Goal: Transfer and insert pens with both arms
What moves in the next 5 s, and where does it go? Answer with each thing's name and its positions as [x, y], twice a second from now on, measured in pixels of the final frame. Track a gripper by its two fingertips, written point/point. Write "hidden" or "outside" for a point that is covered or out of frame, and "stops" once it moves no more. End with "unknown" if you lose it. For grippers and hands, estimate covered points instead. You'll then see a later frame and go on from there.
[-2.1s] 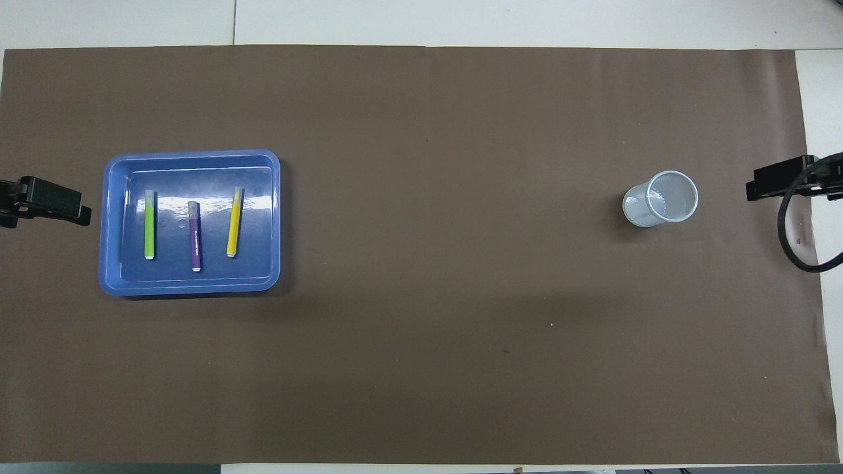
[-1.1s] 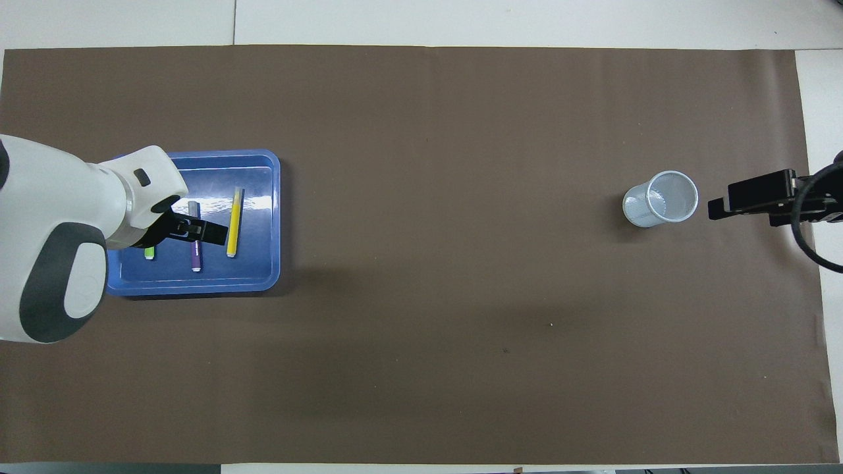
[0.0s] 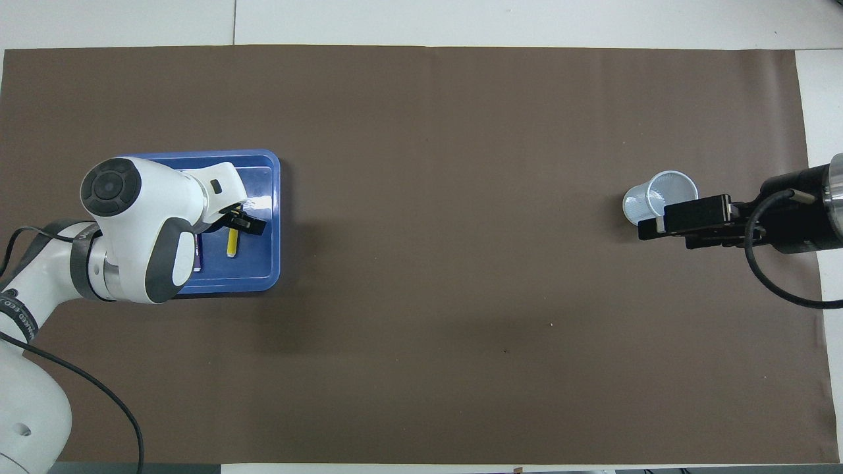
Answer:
yellow pen: [234, 221] [232, 224] [217, 224] [223, 216] [348, 209] [424, 210] [430, 217] [426, 214] [423, 211] [485, 211] [576, 211]
robot's left gripper: [251, 221]/[220, 211] [237, 218]/[229, 215] [221, 217]/[212, 218] [276, 200]/[268, 206] [353, 188]/[351, 198] [417, 203]/[416, 214] [423, 209]/[422, 220] [421, 208]/[420, 219] [416, 203]/[415, 213] [416, 195]/[413, 223] [387, 165]/[370, 220]
robot's right gripper: [676, 244]/[635, 234] [650, 257]/[618, 239] [607, 250]/[581, 226] [515, 242]/[486, 214] [484, 240]/[453, 211] [458, 231]/[432, 197] [459, 221]/[438, 192] [454, 220]/[435, 195] [445, 214]/[440, 207] [442, 214]/[437, 207] [517, 216]/[509, 212]

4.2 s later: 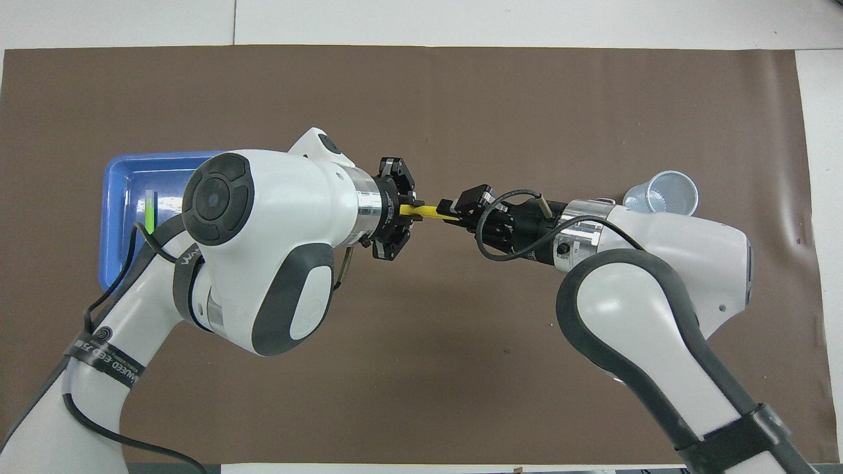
yellow pen: [421, 211] [513, 211] [604, 211] [673, 204] [672, 196] [668, 201] hidden hidden [659, 201] hidden hidden
purple pen: hidden hidden hidden hidden [195, 236] [195, 236] [193, 234] [207, 217] [272, 180] [380, 175] [442, 176]
robot's left gripper: [416, 203]/[415, 213] [412, 186]/[407, 227] [369, 163]/[347, 214] [290, 175]/[249, 200] [201, 207]/[155, 209] [211, 232]/[170, 230] [198, 231]/[190, 230] [190, 210]/[181, 213] [268, 170]/[263, 178] [391, 160]/[389, 171] [435, 166]/[434, 177]
robot's right gripper: [445, 214]/[440, 207] [442, 216]/[437, 209] [578, 211]/[569, 209] [707, 180]/[696, 187] [690, 179]/[680, 185] [690, 185]/[680, 193] [722, 168]/[676, 201] [669, 176]/[622, 196] [581, 194]/[540, 177] [524, 200]/[503, 162] [497, 208]/[475, 168]

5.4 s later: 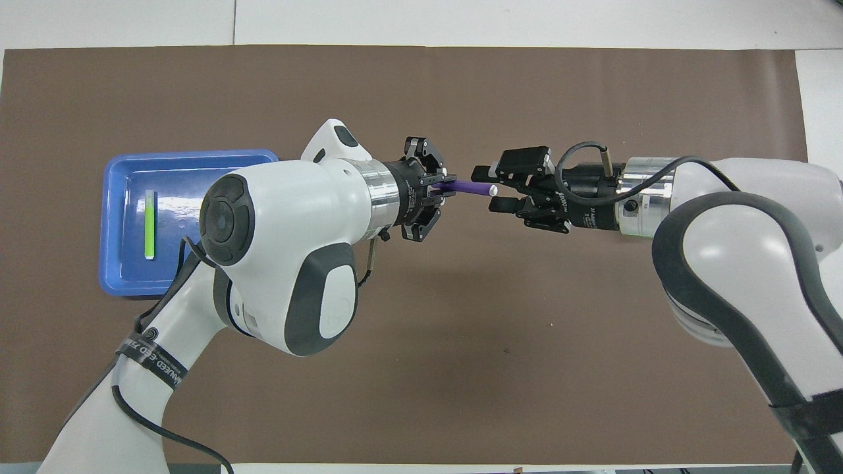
purple pen: [456, 186] [456, 187] [456, 188] [458, 190] [514, 198] [652, 197] [702, 178] [686, 192] [662, 198] stops
green pen: [150, 224] [150, 224] [150, 224] [150, 224] [150, 224] hidden [150, 224] [148, 223] [139, 222] [139, 216] [276, 201]
robot's left gripper: [448, 176]/[448, 187] [453, 181]/[452, 192] [448, 177]/[448, 188] [437, 167]/[432, 201] [366, 166]/[334, 207] [252, 201]/[208, 213] [175, 218]/[128, 220] [169, 220]/[142, 221] [152, 221]/[143, 222] [150, 204]/[142, 209] [280, 189]/[276, 198]
robot's right gripper: [491, 203]/[474, 174] [491, 198]/[477, 174] [485, 194]/[481, 187] [482, 194]/[478, 187] [537, 209]/[531, 204] [693, 181]/[683, 186] [730, 166]/[722, 173] [711, 194]/[703, 201] [735, 177]/[698, 206] [687, 179]/[648, 206] [594, 204]/[558, 190]

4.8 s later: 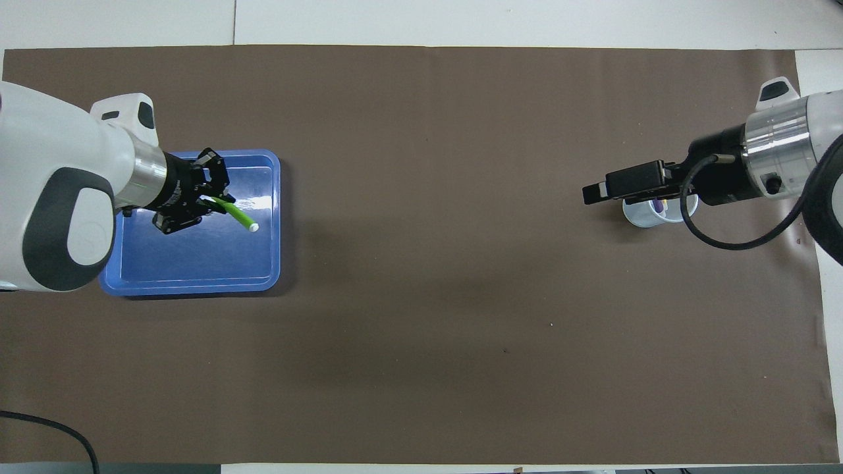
green pen: [228, 207] [372, 189] [446, 195] [471, 208] [473, 207] [473, 207] [472, 204] [472, 203] [559, 208] [652, 212] [699, 204]
robot's left gripper: [231, 197]/[226, 205] [368, 180]/[367, 190] [441, 185]/[442, 196] [464, 200]/[464, 211] [465, 198]/[465, 209] [465, 197]/[465, 208] [463, 196]/[464, 206] [462, 190]/[460, 214] [389, 174]/[366, 226] [293, 194]/[253, 224] [178, 212]/[126, 222]
robot's right gripper: [623, 197]/[586, 195] [557, 218]/[529, 190] [532, 214]/[515, 188] [518, 211]/[504, 190] [511, 212]/[496, 191] [501, 214]/[488, 198] [495, 211]/[490, 205] [496, 211]/[491, 204] [572, 210]/[565, 205] [702, 206]/[693, 207] [743, 197]/[735, 201]

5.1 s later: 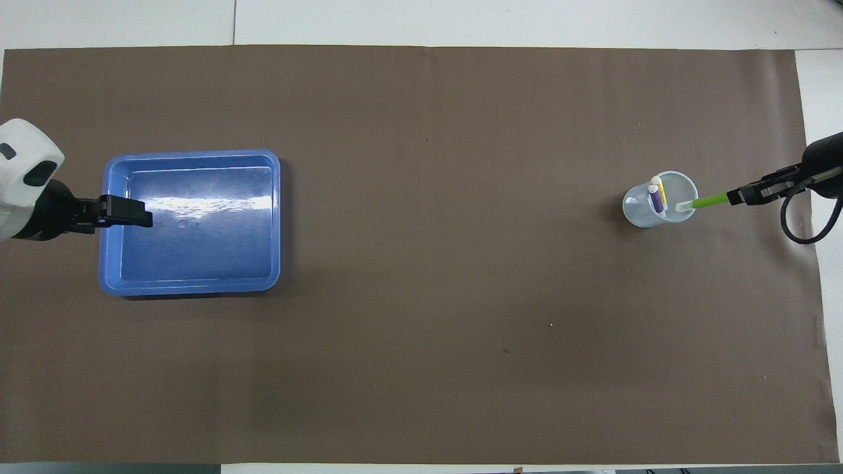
green pen: [706, 201] [695, 201] [684, 205] stops
robot's left gripper: [152, 217]/[98, 225] [73, 213]/[5, 215] [63, 218]/outside stops
robot's right gripper: [741, 195]/[733, 198] [726, 196]/[718, 199] [721, 196]/[709, 200] [757, 171]/[714, 188] outside/[785, 223] outside/[780, 240] outside/[779, 230] outside/[791, 226] stops

